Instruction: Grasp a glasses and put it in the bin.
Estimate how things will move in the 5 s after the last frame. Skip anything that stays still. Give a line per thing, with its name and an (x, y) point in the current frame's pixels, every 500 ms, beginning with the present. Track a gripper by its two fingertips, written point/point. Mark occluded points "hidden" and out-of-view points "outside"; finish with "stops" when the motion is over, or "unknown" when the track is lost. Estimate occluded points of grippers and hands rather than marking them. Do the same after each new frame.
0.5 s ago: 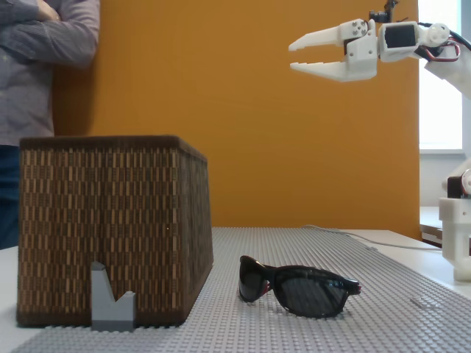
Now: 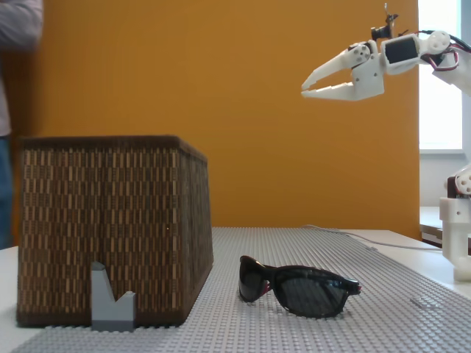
black sunglasses: (299, 288) (299, 288) (299, 288) (299, 288) (299, 288) (301, 277) (272, 224) (234, 161) (196, 111) (155, 110) (145, 131)
gripper: (299, 93)/(299, 93) (289, 162)/(289, 161) (294, 223)/(275, 214) (290, 260)/(255, 251) (274, 284)/(246, 279) (267, 276)/(267, 276) (230, 159)/(230, 159) (213, 81)/(213, 81) (190, 55)/(190, 55) (160, 50)/(160, 50) (145, 70)/(148, 31)

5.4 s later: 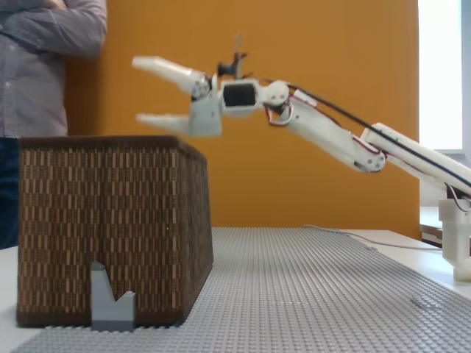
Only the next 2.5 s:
gripper: (139, 108)/(135, 59) (143, 133)/(131, 87) (219, 30)/(219, 30) outside outside outside

